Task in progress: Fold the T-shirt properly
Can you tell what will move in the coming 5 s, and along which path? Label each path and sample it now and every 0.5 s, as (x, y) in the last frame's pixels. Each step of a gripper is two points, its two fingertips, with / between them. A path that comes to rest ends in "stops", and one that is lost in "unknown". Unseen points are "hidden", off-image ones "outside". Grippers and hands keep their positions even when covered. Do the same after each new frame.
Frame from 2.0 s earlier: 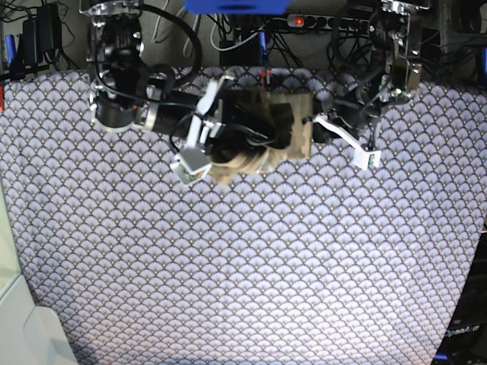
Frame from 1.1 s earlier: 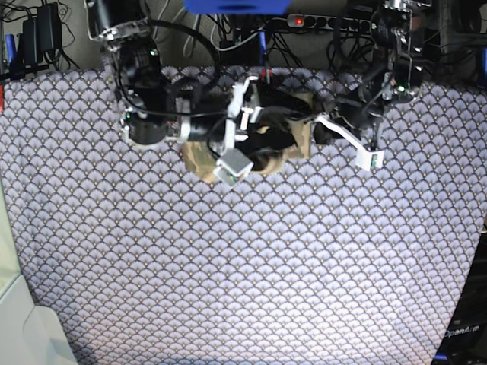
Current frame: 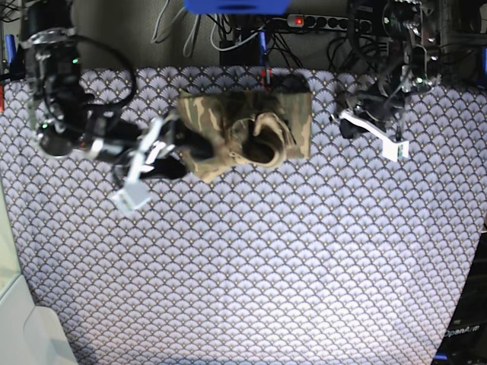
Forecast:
robot's left gripper: (342, 136)/(341, 136) (339, 133)/(338, 134) (340, 143)/(339, 143) (341, 146)/(340, 146) (340, 145)/(339, 145) (342, 144)/(341, 144) (342, 144)/(341, 144) (342, 145)/(341, 145) (342, 145)/(341, 145) (346, 139)/(344, 139) (348, 141)/(347, 141)
robot's right gripper: (222, 149)/(200, 169) (127, 146)/(109, 135) (118, 149)/(103, 137) (96, 128)/(69, 129) (130, 145)/(101, 146) (159, 151)/(132, 154) (178, 159)/(150, 160) (189, 155)/(161, 157) (191, 156)/(164, 157) (170, 171)/(143, 169) (182, 165)/(156, 167)

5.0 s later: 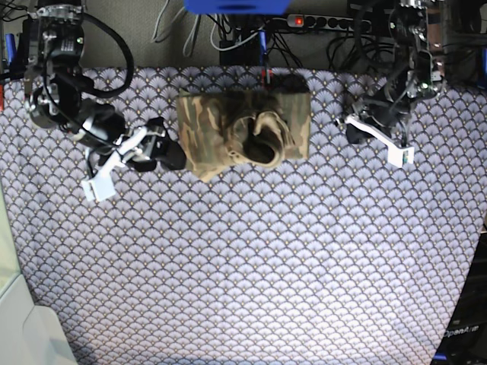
robot's left gripper: (348, 141)/(347, 141) (348, 135)/(347, 135) (348, 141)/(346, 141) (347, 136)/(346, 137) (347, 137)/(346, 137) (348, 144)/(347, 145) (371, 132)/(370, 132) (393, 129)/(392, 129) stops
robot's right gripper: (182, 165)/(156, 167) (181, 163)/(156, 164) (178, 164)/(168, 165) (187, 166)/(178, 169) (191, 166)/(182, 169) (235, 125)/(227, 129) (227, 139)/(226, 139) (218, 143)/(217, 143) (277, 132)/(276, 132) (299, 127)/(298, 127) (316, 132)/(315, 132)

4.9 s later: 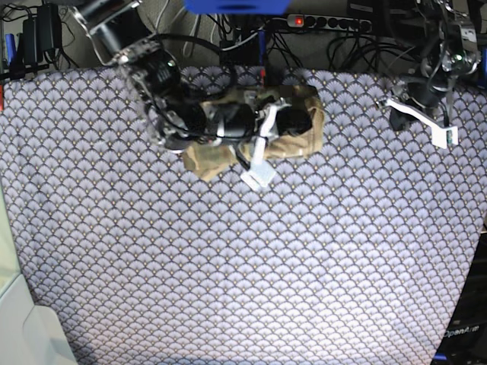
camouflage T-shirt: (248, 128) (248, 128) (247, 128) (245, 129) (247, 121) (251, 113) (250, 114) (249, 116) (254, 123) (244, 141) (243, 143)
robot's left gripper: (392, 128)/(391, 128) (392, 128)/(391, 128) (391, 124)/(390, 125) (391, 125)/(390, 125) (389, 118)/(388, 118) (374, 99)/(373, 99) (305, 69)/(304, 69) (285, 107)/(283, 106) (301, 115)/(300, 115) (278, 164)/(276, 164) (264, 190)/(263, 190)
robot's right gripper: (307, 125)/(306, 126) (315, 132)/(315, 133) (307, 134)/(306, 134) (259, 149)/(258, 149) (182, 132)/(181, 132) (206, 133)/(205, 133) (141, 161)/(140, 161) (137, 144)/(135, 144) (131, 141)/(130, 141) (152, 129)/(151, 129) (192, 112)/(191, 112)

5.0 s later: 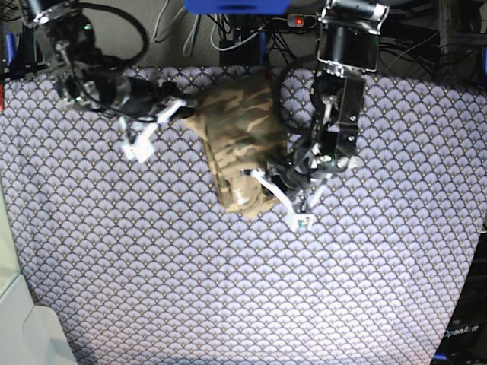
robot's left gripper: (264, 190)/(263, 190) (298, 212)/(296, 211) (298, 163)/(297, 163) (272, 171)/(271, 171) (277, 182)/(276, 182) (345, 149)/(343, 149) (340, 60)/(339, 60) (331, 19)/(330, 19) (323, 9)/(322, 9) (320, 4)/(319, 4) (325, 9)/(324, 9)
robot's right gripper: (192, 112)/(191, 112) (211, 98)/(209, 98) (167, 128)/(166, 128) (217, 89)/(216, 89) (199, 106)/(198, 106) (118, 126)/(117, 125) (99, 76)/(98, 76) (98, 46)/(97, 46) (137, 5)/(136, 5) outside outside

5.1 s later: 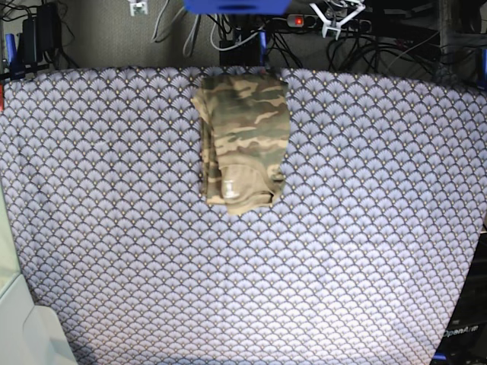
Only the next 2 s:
robot's right gripper: outside outside outside (156, 2)/(155, 2) (150, 6)/(149, 6)

